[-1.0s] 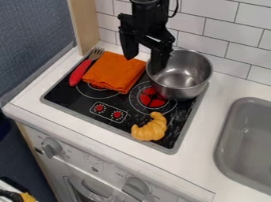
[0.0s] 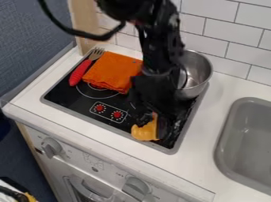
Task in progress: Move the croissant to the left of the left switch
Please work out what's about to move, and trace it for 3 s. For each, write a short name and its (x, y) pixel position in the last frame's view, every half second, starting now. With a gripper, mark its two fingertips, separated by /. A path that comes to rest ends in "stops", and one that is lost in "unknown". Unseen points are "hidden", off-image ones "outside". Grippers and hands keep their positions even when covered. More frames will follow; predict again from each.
yellow croissant: (151, 129) (150, 129) (150, 129) (116, 100) (79, 92) (78, 96) (77, 99)
black gripper: (138, 122)/(163, 139) (141, 125)/(167, 145) (145, 126)/(166, 143) (113, 96)/(134, 110) (74, 88)/(96, 99) (72, 91)/(95, 103) (69, 94)/(94, 106)

